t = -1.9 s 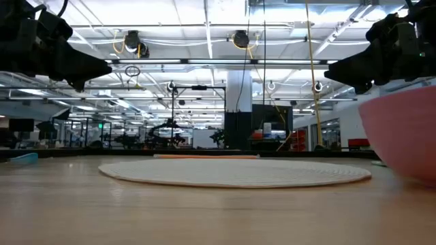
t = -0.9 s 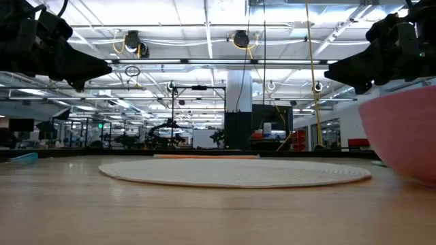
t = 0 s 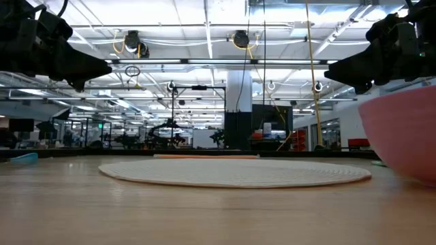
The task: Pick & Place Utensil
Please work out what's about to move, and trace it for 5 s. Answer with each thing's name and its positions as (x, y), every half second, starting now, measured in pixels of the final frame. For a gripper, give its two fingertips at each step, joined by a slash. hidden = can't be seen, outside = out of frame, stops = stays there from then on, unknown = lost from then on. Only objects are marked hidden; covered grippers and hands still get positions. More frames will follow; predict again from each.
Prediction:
robot's left gripper: (110, 70)/(107, 66) (110, 70)/(107, 66) (111, 68)/(107, 63) (111, 65)/(108, 59) (112, 55)/(109, 48) outside (123, 5)/outside (129, 1)/outside (130, 5)/outside (137, 14)/(131, 6) (146, 23)/(140, 16)
robot's right gripper: (322, 81)/(319, 86) (322, 74)/(318, 80) (324, 41)/(319, 53) (342, 9)/(330, 25) outside outside outside (307, 45)/(303, 55) (338, 76)/(334, 88) (370, 79)/(367, 89) (379, 44)/(374, 53)

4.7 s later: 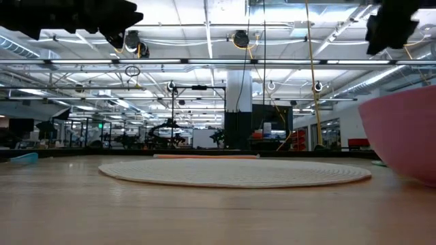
pink bowl: (428, 135) (428, 135) (428, 135) (428, 135) (429, 135) (433, 134) (433, 109) (358, 110) (283, 110) (235, 116) (228, 129)
robot's left gripper: (142, 16)/(136, 9) (146, 23)/(141, 15) (146, 23)/(141, 15) (146, 23)/(141, 15) (146, 23)/(141, 15) (146, 23)/(141, 15) (145, 29)/(140, 20) (147, 31)/(142, 24) (145, 39)/(141, 31) stops
robot's right gripper: (362, 53)/(358, 63) (412, 67)/(408, 71) (415, 94)/(409, 98) (423, 118)/(419, 120) outside/(434, 141) (435, 141)/(434, 141) (419, 122)/(419, 122) (333, 105)/(333, 105) (258, 113)/(258, 113) (236, 131)/(236, 132) (234, 134)/(235, 135)

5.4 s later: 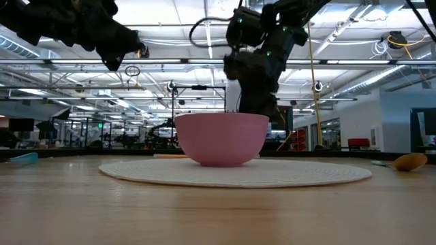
pink bowl: (222, 139) (222, 139) (222, 139) (222, 139) (218, 135) (209, 126) (200, 118) (192, 116) (186, 126) (181, 136) (180, 138)
robot's left gripper: (142, 46)/(137, 38) (152, 73)/(151, 67) (185, 93)/(187, 89) (192, 110)/(198, 103) (189, 128)/(195, 123) (187, 129)/(187, 128) (187, 128)/(187, 127) (161, 114)/(161, 114) (166, 120)/(166, 120) (163, 126)/(164, 126) (167, 124)/(169, 121)
robot's right gripper: (234, 125)/(237, 129) (275, 51)/(276, 54) (312, 25)/(305, 33) (325, 20)/(311, 32) (325, 19)/(311, 32) (325, 19)/(311, 32) (325, 19)/(311, 32) (325, 20)/(311, 33) (325, 21)/(311, 34) (327, 38)/(313, 49) (327, 38)/(313, 49)

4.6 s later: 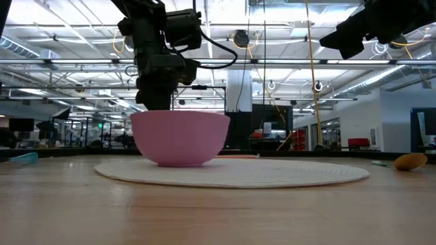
fork with blue handle: (12, 160) (12, 160) (12, 160) (12, 160) (12, 160) (12, 160) (12, 160) (12, 160) (22, 159) (35, 159) (64, 151)
robot's left gripper: (164, 126)/(165, 125) (171, 116)/(173, 112) (129, 55)/(130, 49) (37, 99)/(51, 99) (32, 121)/(53, 121) (7, 142)/(35, 144) (3, 154)/(31, 157) (1, 167)/(30, 170) (23, 168)/(27, 169) (41, 165)/(41, 165) (73, 152)/(73, 152)
robot's right gripper: (327, 38)/(313, 49) (327, 38)/(313, 49) (327, 61)/(318, 71) (319, 57)/(312, 66) (329, 79)/(321, 83) (338, 87)/(328, 90) (341, 85)/(330, 89) (342, 86)/(330, 90) (342, 86)/(330, 90) (341, 85)/(330, 90) (339, 83)/(329, 88)

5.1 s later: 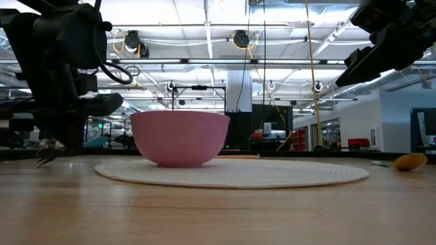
fork with blue handle: (71, 150) (120, 102) (169, 55) (199, 85) (192, 100) (187, 106) (183, 124) hidden hidden hidden hidden
robot's left gripper: (78, 149)/(78, 149) (106, 115)/(106, 115) (175, 53)/(175, 53) (206, 81)/(206, 81) (197, 97)/(198, 97) (193, 104)/(194, 103) (187, 109)/(189, 107) (188, 108)/(189, 107) (188, 70)/(189, 69) (168, 53)/(168, 52) (139, 74)/(137, 73)
robot's right gripper: (339, 82)/(329, 88) (335, 75)/(325, 82) (335, 75)/(325, 82) (335, 75)/(325, 82) (336, 88)/(326, 95) (331, 78)/(321, 85) (329, 73)/(319, 81) (329, 73)/(319, 81) (326, 62)/(315, 69) (319, 46)/(310, 57) (315, 67)/(313, 79)

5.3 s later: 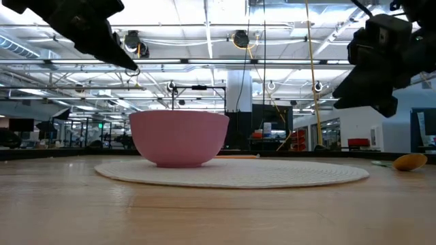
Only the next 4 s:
robot's left gripper: (137, 68)/(136, 67) (134, 58)/(133, 57) (134, 60)/(133, 59) (130, 66)/(129, 65) (126, 71)/(125, 70) stops
robot's right gripper: (325, 100)/(326, 108) (307, 31)/(308, 42) (320, 93)/(326, 94) (347, 124)/(353, 123) (369, 145)/(386, 141) (376, 164)/(395, 162) (375, 174)/(390, 173) (380, 174)/(385, 173) (381, 173)/(381, 173)

